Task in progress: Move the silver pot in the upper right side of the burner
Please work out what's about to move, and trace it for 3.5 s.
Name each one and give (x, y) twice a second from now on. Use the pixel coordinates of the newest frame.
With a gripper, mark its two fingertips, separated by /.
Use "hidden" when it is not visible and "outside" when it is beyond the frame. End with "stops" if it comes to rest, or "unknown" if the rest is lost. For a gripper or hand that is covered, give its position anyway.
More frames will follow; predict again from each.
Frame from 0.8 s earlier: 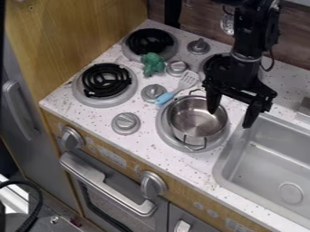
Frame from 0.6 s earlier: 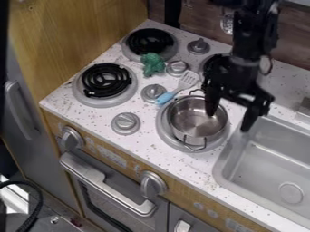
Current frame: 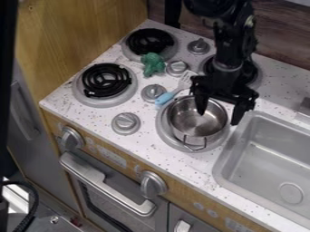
silver pot: (197, 121) (196, 119) (195, 108) (207, 94) (227, 77) (234, 78) (242, 80) (248, 81)
black robot gripper: (201, 115)/(234, 125) (196, 127)/(224, 136) (207, 125)/(218, 131) (221, 114)/(224, 119) (237, 97)/(240, 101) (243, 96)/(248, 100) (250, 95)/(255, 99) (255, 95)/(262, 98)

